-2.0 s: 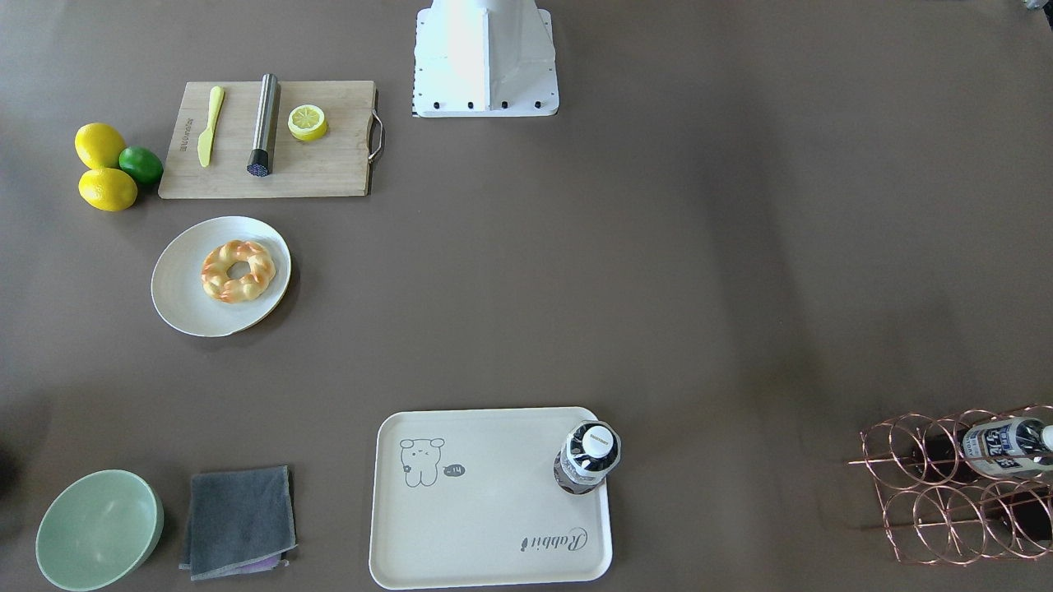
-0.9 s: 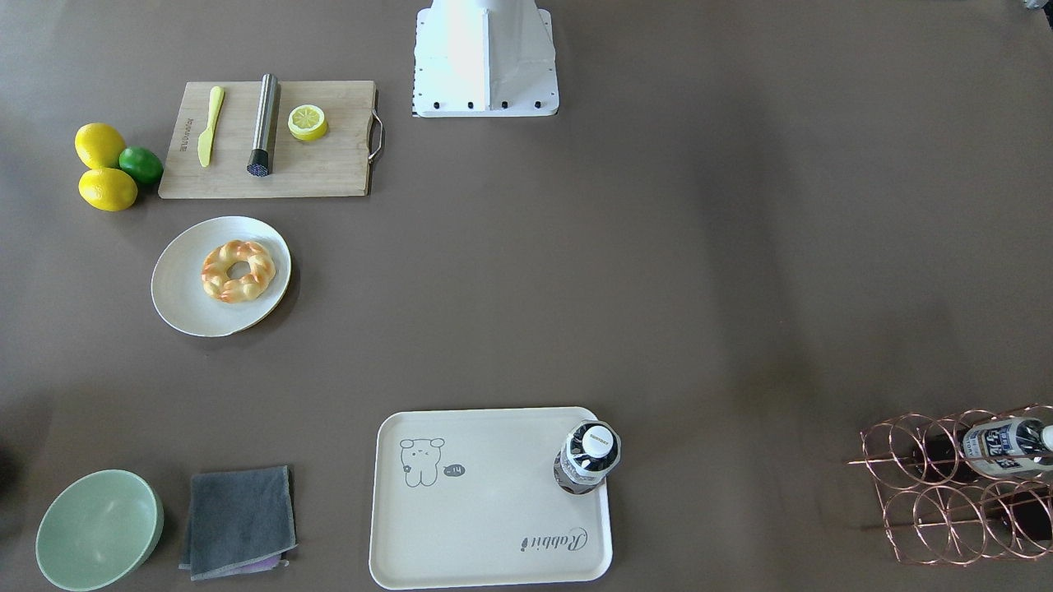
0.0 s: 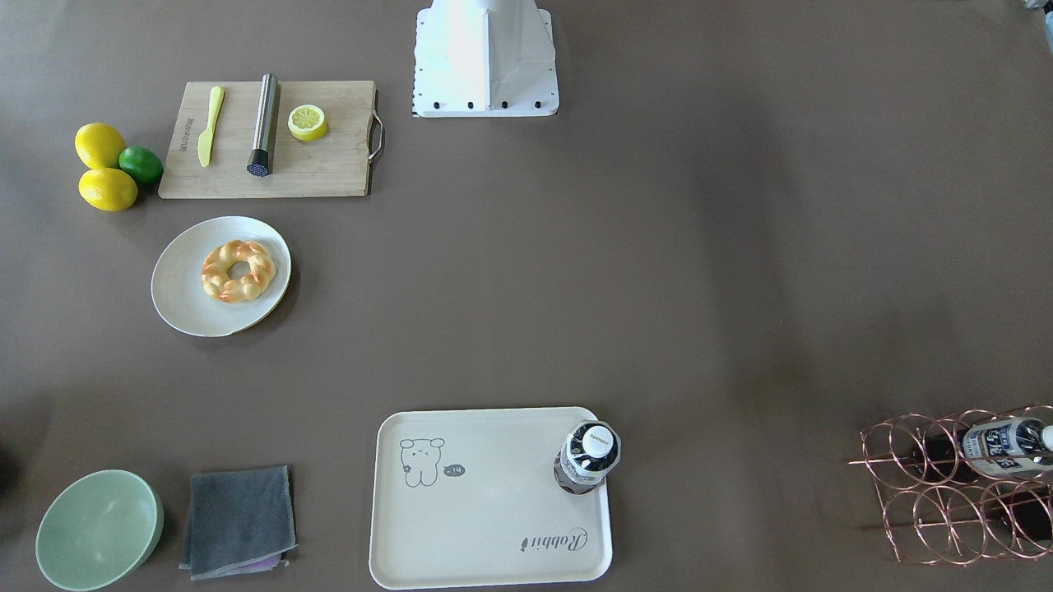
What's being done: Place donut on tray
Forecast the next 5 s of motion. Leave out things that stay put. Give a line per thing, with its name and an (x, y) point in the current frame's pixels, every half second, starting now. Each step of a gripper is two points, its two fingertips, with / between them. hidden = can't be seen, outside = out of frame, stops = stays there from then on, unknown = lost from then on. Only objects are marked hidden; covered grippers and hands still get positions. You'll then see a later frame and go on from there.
black robot gripper: outside outside outside outside outside outside outside outside (170, 273)/(121, 279) (172, 273)/(145, 277) (175, 272)/(168, 274)

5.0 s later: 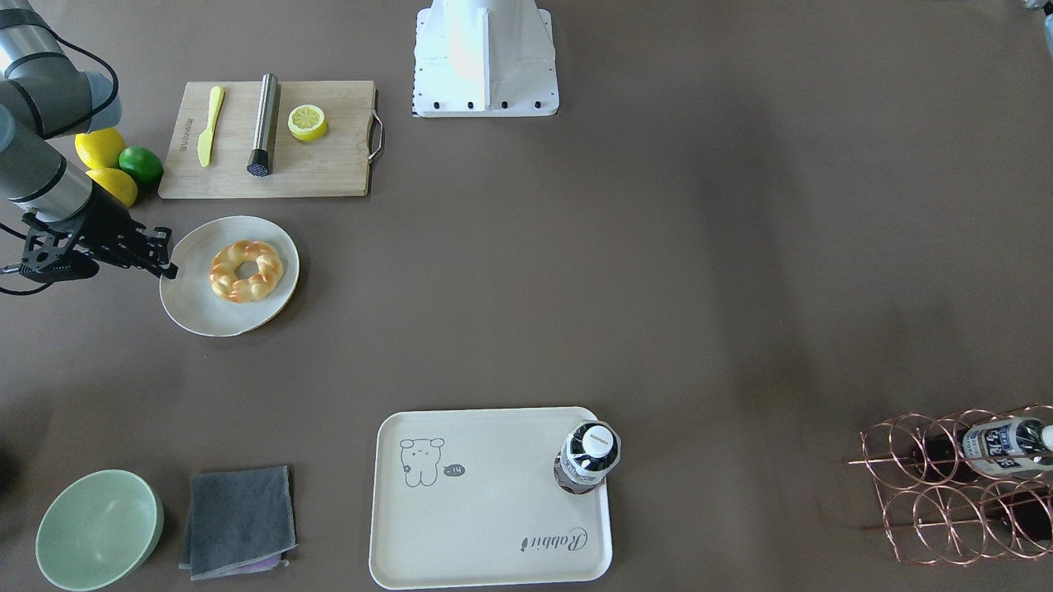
white plate: (229, 276) (236, 269) (246, 295) (310, 370) (366, 433) (395, 457) (424, 481) (444, 498) stops
golden twisted donut: (245, 271) (254, 264) (267, 290) (331, 366) (385, 429) (413, 455) (441, 480) (461, 498) stops
black robot gripper: (174, 273)/(168, 275) (176, 265)/(169, 267) (185, 284)/(178, 287) (249, 344)/(243, 347) (306, 395)/(300, 398) (342, 415)/(336, 416) (377, 435)/(373, 434) (406, 454)/(395, 446) (406, 464)/(382, 444) (326, 435)/(315, 429) (209, 390)/(202, 390)

